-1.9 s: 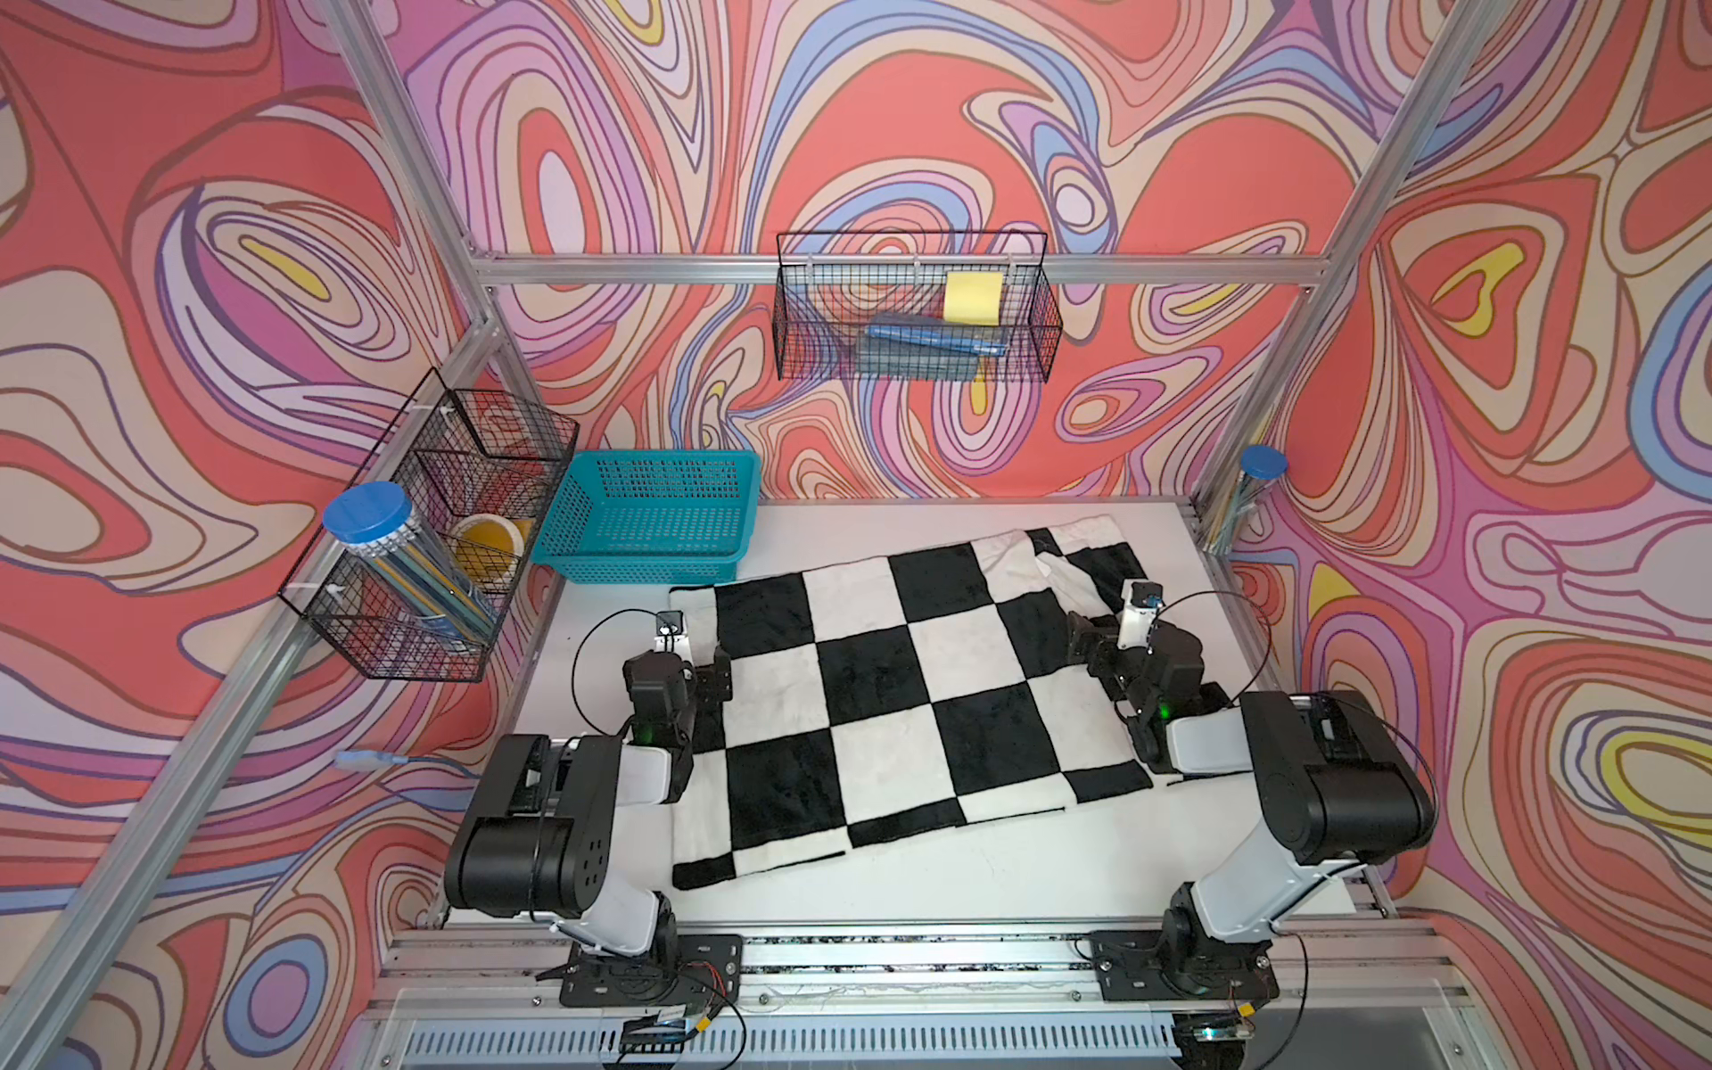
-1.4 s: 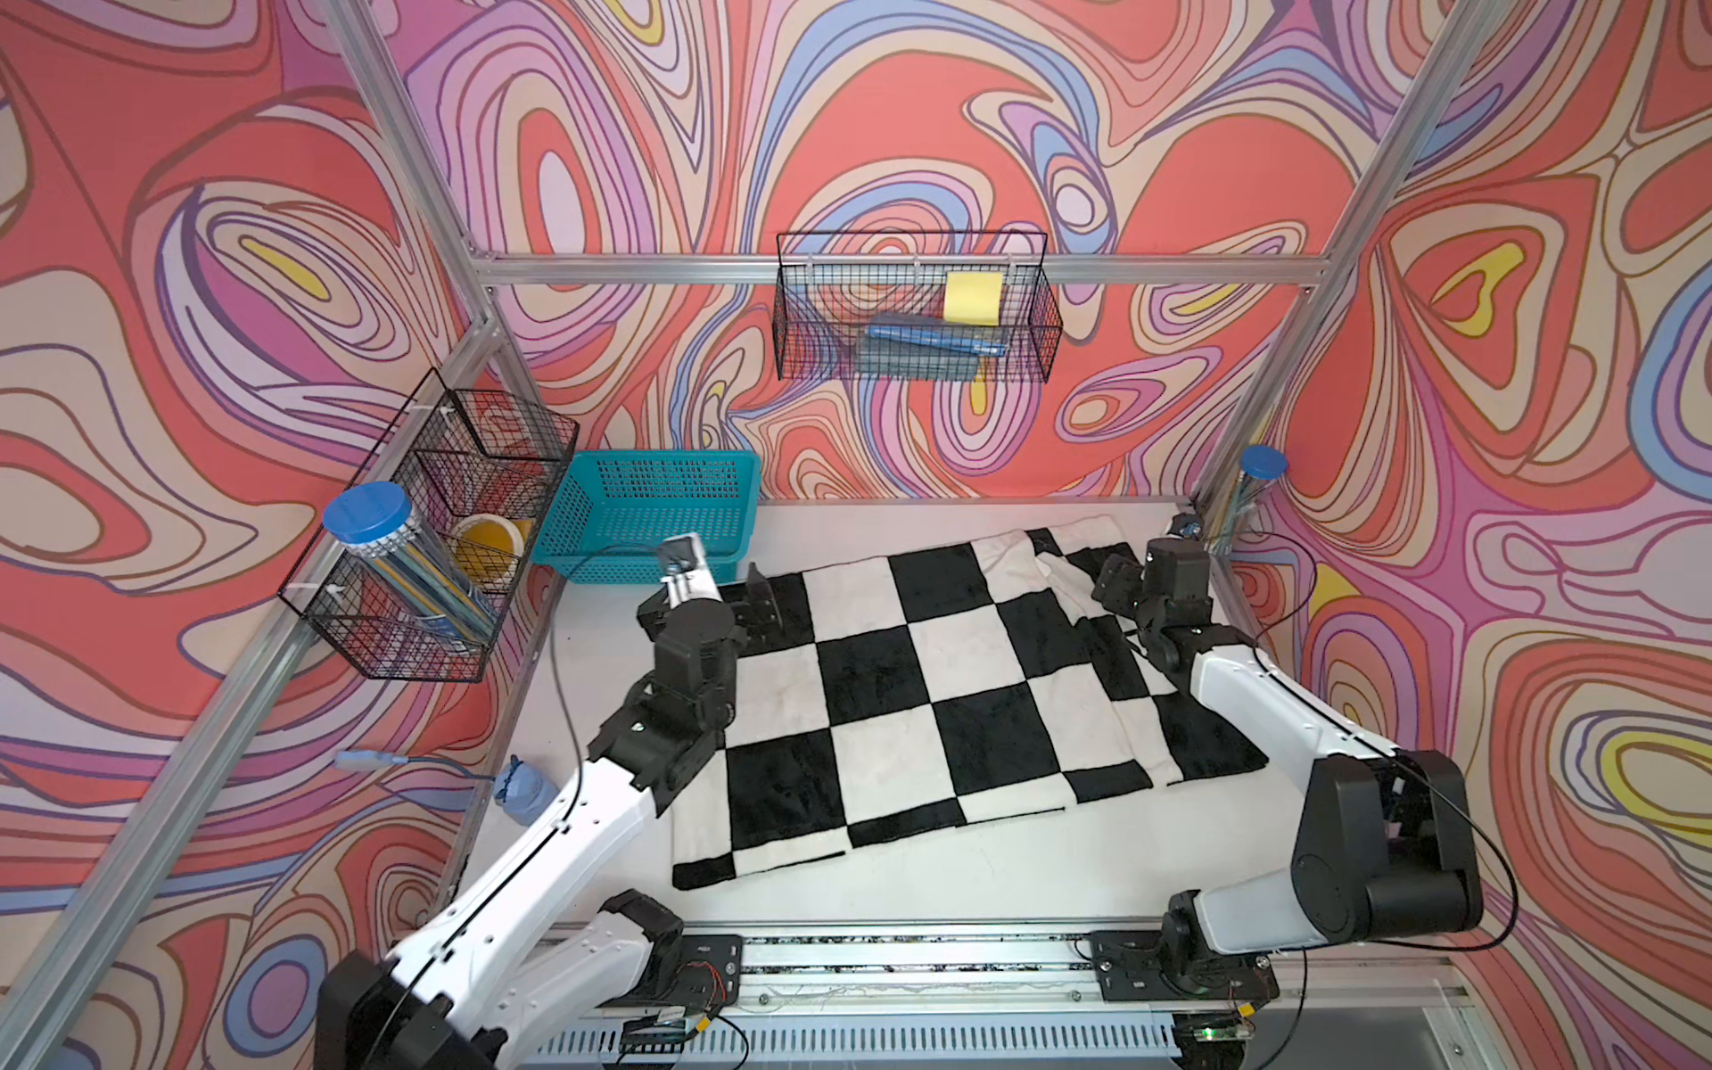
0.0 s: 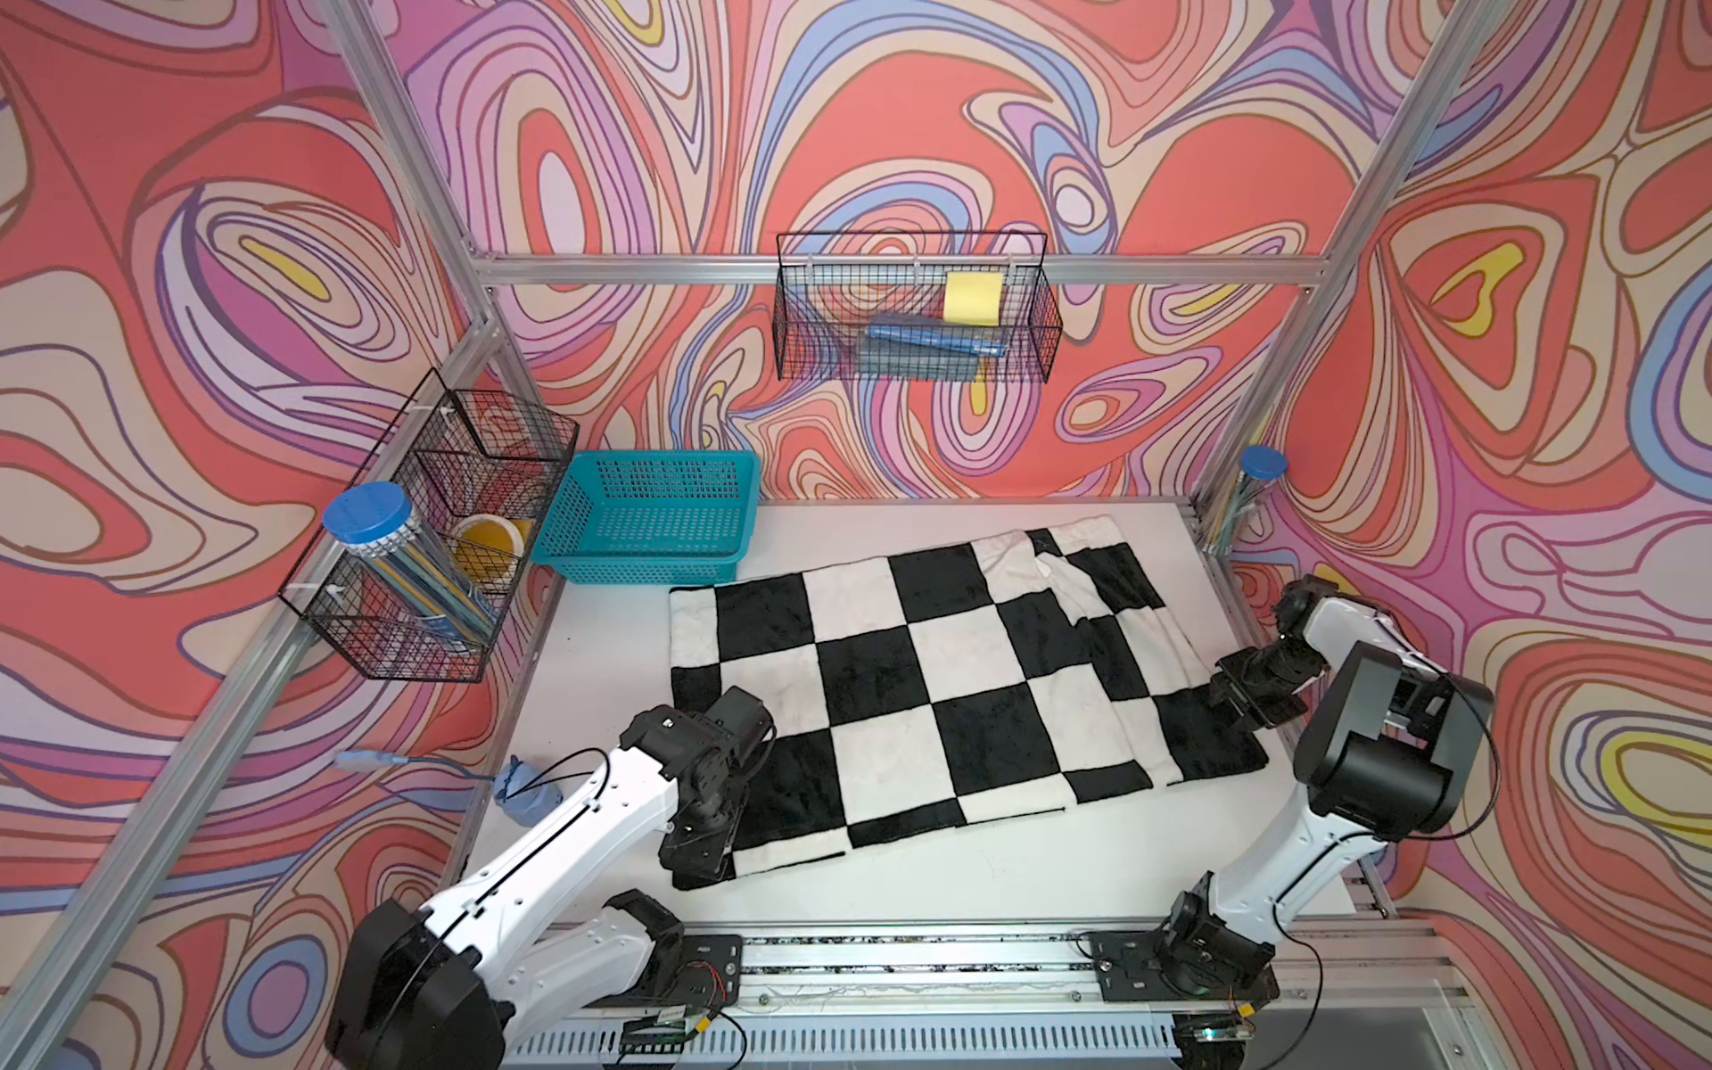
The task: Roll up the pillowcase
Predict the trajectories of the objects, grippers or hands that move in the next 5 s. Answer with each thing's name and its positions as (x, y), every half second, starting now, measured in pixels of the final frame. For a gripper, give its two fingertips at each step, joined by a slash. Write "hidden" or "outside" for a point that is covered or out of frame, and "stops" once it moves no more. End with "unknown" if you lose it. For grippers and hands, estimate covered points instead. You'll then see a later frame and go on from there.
black and white checkered pillowcase: (936, 698) (936, 698) (936, 698) (936, 698) (936, 698) (934, 696) (932, 691) (929, 672) (931, 641) (929, 627) (925, 615)
robot's left gripper: (708, 871)/(723, 824) (715, 883)/(734, 834) (715, 882)/(733, 833) (712, 890)/(731, 838) (720, 886)/(735, 844) (739, 857)/(740, 855) (731, 849)/(732, 848) (715, 794)/(715, 794) (738, 685)/(738, 684) (712, 641)/(712, 641) (717, 601)/(718, 601)
robot's right gripper: (1217, 705)/(1236, 729) (1241, 745)/(1268, 781) (1244, 750)/(1250, 757) (1233, 741)/(1234, 743) (1220, 723)/(1222, 724) (1218, 720)/(1219, 721) (1212, 709)/(1214, 711) (1210, 644)/(1211, 646) (1190, 590)/(1191, 592) (1178, 537)/(1179, 539) (1151, 515)/(1152, 517)

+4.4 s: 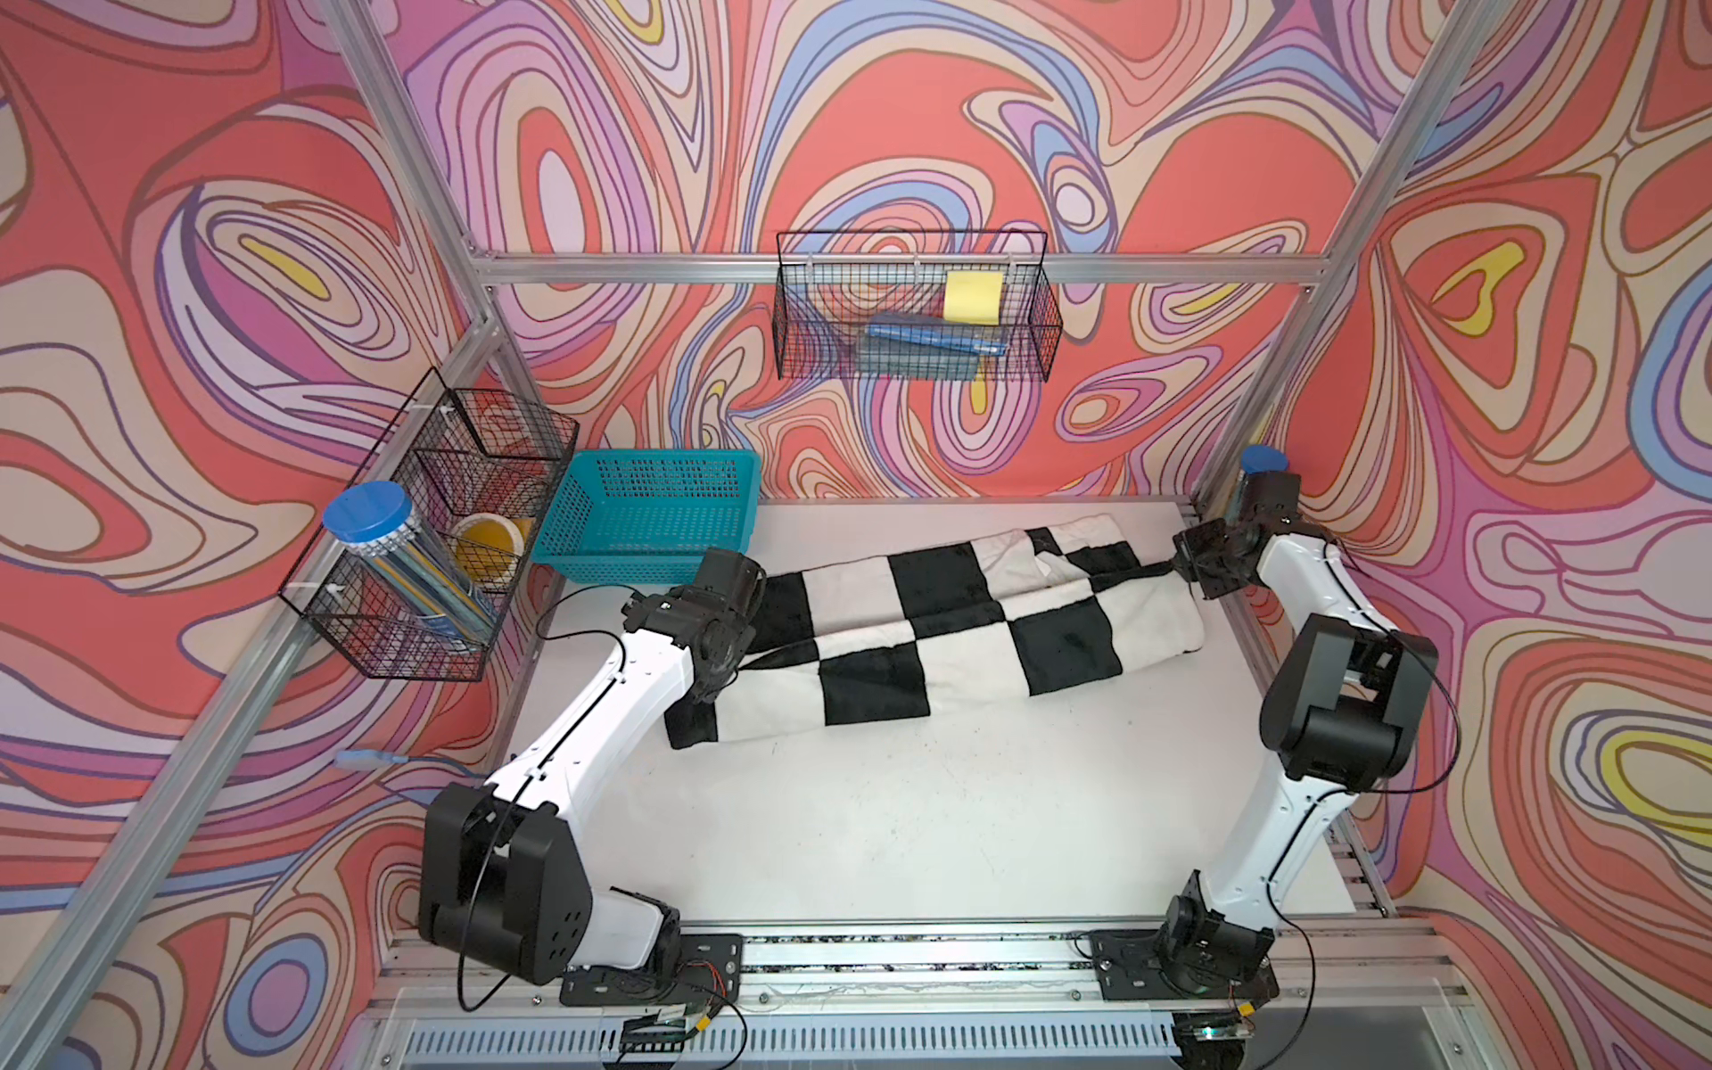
black and white checkered pillowcase: (931, 631) (926, 616) (923, 615) (920, 613) (920, 613) (920, 613) (920, 613) (916, 657) (912, 704) stops
robot's left gripper: (715, 660)/(715, 659) (720, 611)/(720, 611) (712, 604)/(712, 603) (709, 591)/(709, 591) (690, 610)/(725, 568) (747, 604)/(747, 604) (762, 674)/(762, 674) (870, 780)/(871, 779) (943, 819)/(943, 819) (948, 792)/(979, 777) (921, 639)/(921, 639)
robot's right gripper: (1177, 561)/(1177, 563) (1156, 510)/(1156, 512) (1143, 517)/(1144, 519) (1135, 517)/(1135, 518) (1123, 499)/(1134, 532) (1090, 545)/(1090, 546) (1076, 611)/(1077, 612) (1052, 571)/(1053, 572) (969, 561)/(971, 562) (1020, 505)/(1024, 510) (987, 657)/(988, 658)

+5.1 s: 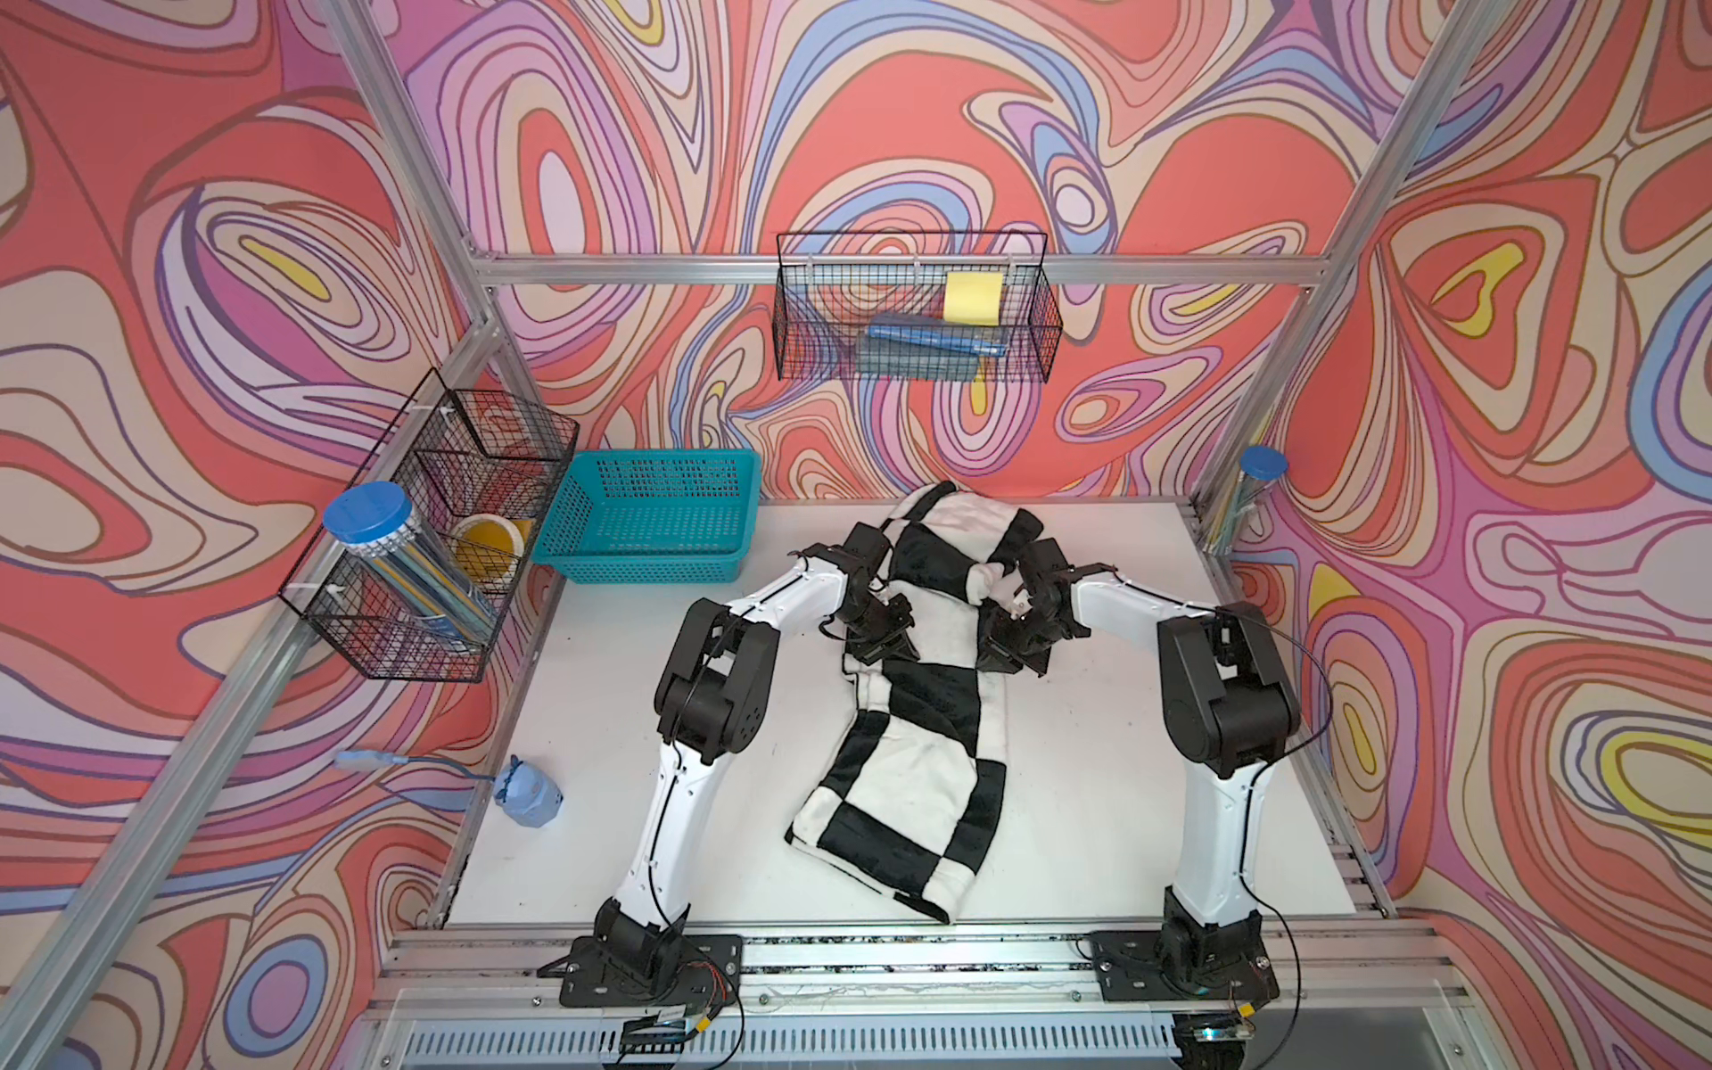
black and white checkered pillowcase: (917, 704) (936, 682) (950, 670) (952, 671) (952, 671) (952, 671) (952, 671) (952, 671) (950, 669) (947, 655) (947, 645)
robot's left gripper: (918, 657)/(918, 657) (918, 641)/(919, 641) (905, 620)/(922, 606) (861, 645)/(903, 621) (829, 846)/(884, 834) (849, 834)/(901, 821) (862, 839)/(905, 827) (893, 850)/(901, 847) (895, 839)/(896, 838) (895, 799)/(897, 798) (896, 780)/(898, 779)
robot's right gripper: (980, 666)/(981, 666) (974, 605)/(975, 605) (990, 614)/(991, 615) (1021, 622)/(1049, 636) (1042, 798)/(1078, 817) (1035, 820)/(1065, 837) (1033, 832)/(1052, 843) (1040, 835)/(1043, 837) (1035, 808)/(1038, 810) (1024, 786)/(1027, 788) (1020, 764)/(1023, 766)

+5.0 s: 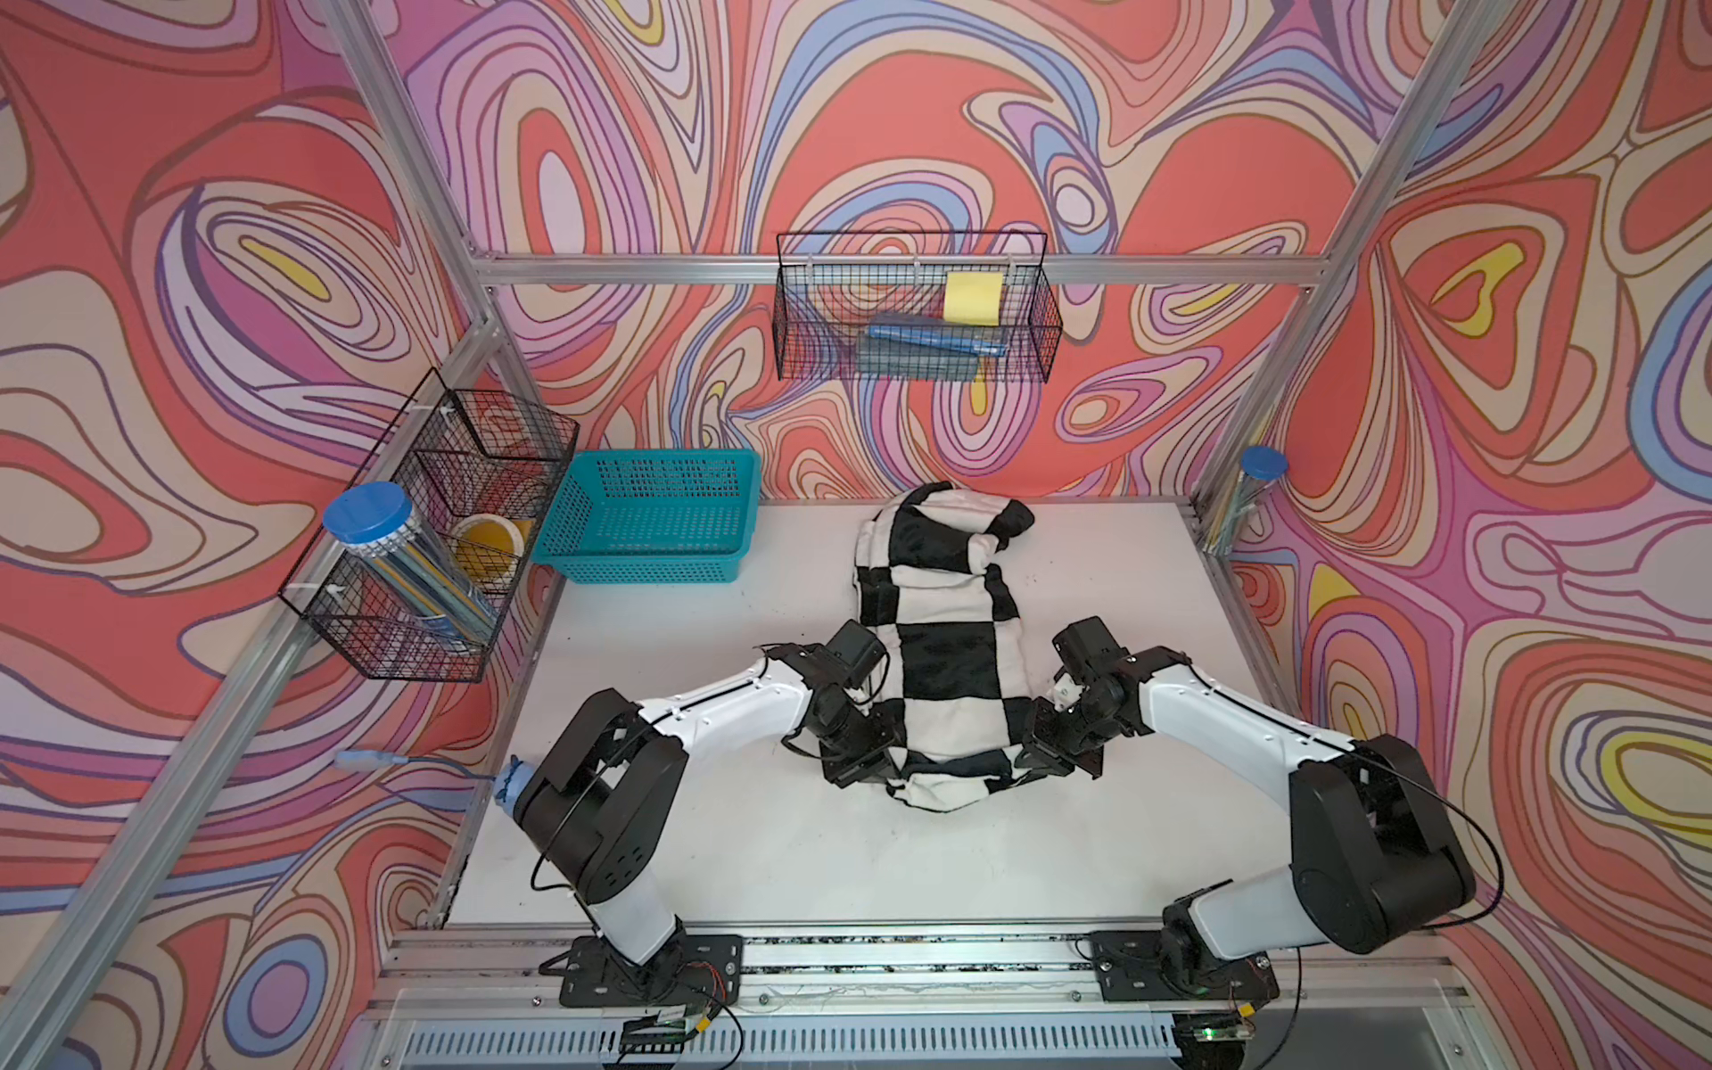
robot's left gripper: (896, 780)/(898, 779) (891, 772)/(896, 769) (923, 744)/(924, 744) (937, 807)/(937, 807) (911, 770)/(911, 770) (912, 734)/(912, 734) (904, 714)/(905, 714) (901, 713)/(901, 713) (904, 711)/(904, 711) (893, 702)/(893, 702) (894, 730)/(895, 730)
robot's right gripper: (1020, 764)/(1023, 766) (1014, 744)/(1017, 746) (1011, 742)/(1014, 744) (1011, 739)/(1014, 741) (1011, 737)/(1013, 739) (1000, 708)/(1032, 731) (997, 764)/(1029, 798) (941, 738)/(971, 775) (945, 749)/(962, 776) (961, 764)/(964, 770) (1024, 811)/(1026, 814)

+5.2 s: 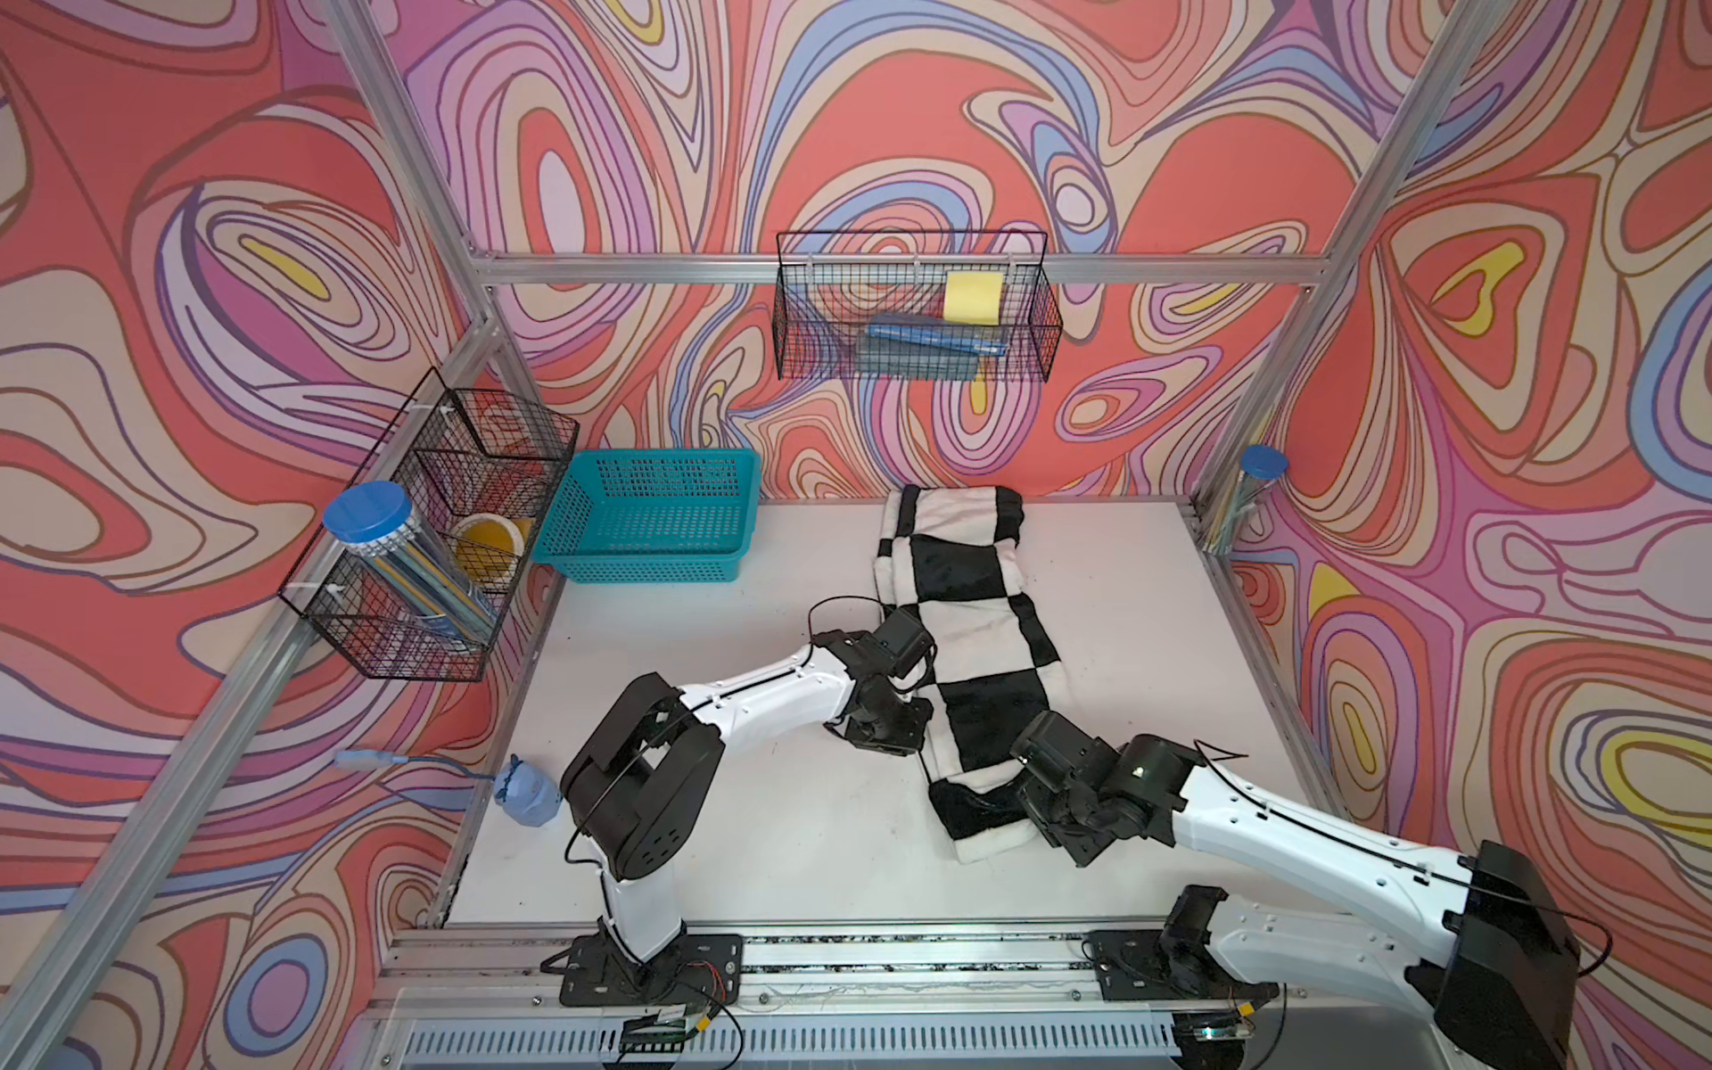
black and white checkered pillowcase: (979, 671) (982, 661) (976, 645) (974, 637) (974, 637) (974, 637) (974, 637) (977, 641) (992, 661) (990, 670) (981, 654)
robot's left gripper: (913, 749)/(913, 749) (927, 751)/(927, 751) (954, 773)/(955, 773) (966, 743)/(966, 743) (950, 732)/(950, 732) (938, 720)/(939, 720) (940, 721)/(940, 721) (932, 720)/(943, 720) (924, 725)/(947, 726) (935, 741)/(956, 744) (889, 700)/(918, 704)
robot's right gripper: (1039, 819)/(1041, 821) (1024, 776)/(1026, 779) (992, 720)/(1007, 737) (986, 710)/(1001, 729) (988, 669)/(1012, 701) (1028, 727)/(1058, 775) (986, 734)/(1014, 782) (997, 740)/(998, 743) (1033, 796)/(1036, 800) (1015, 767)/(1023, 775) (994, 713)/(1013, 732)

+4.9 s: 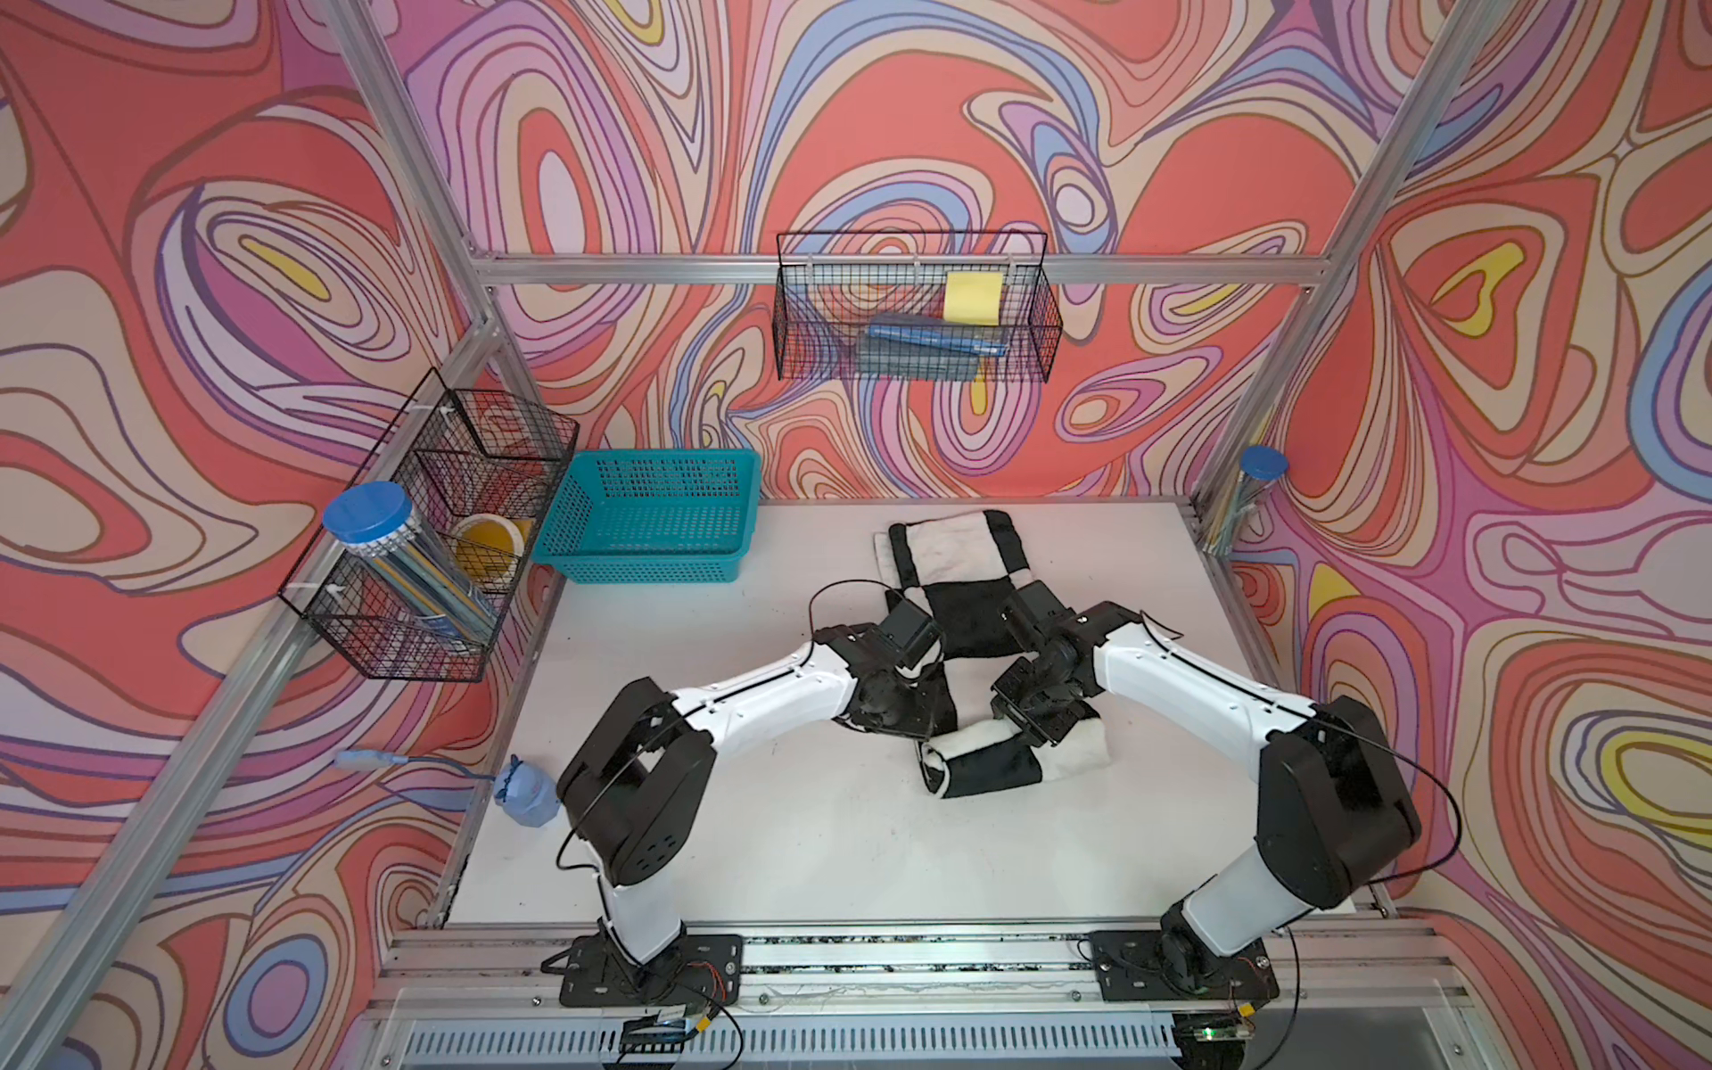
black and white checkered pillowcase: (982, 655) (976, 647) (976, 642) (976, 642) (976, 642) (976, 642) (976, 642) (984, 656) (995, 674) (1006, 693) (1003, 686)
robot's left gripper: (905, 723)/(933, 727) (953, 740)/(955, 740) (951, 724)/(953, 724) (953, 724)/(953, 724) (952, 722)/(952, 722) (951, 722)/(951, 722) (940, 718)/(959, 716) (920, 704)/(949, 701) (937, 730)/(965, 729) (932, 714)/(961, 717) (964, 727)/(966, 727)
robot's right gripper: (1001, 719)/(1020, 737) (977, 704)/(996, 722) (984, 699)/(1004, 719) (1006, 632)/(1033, 667) (1007, 739)/(1034, 787) (993, 724)/(1013, 772) (992, 723)/(999, 741) (1041, 788)/(1046, 794) (1041, 785)/(1047, 791) (1005, 725)/(1034, 748) (980, 695)/(1005, 720)

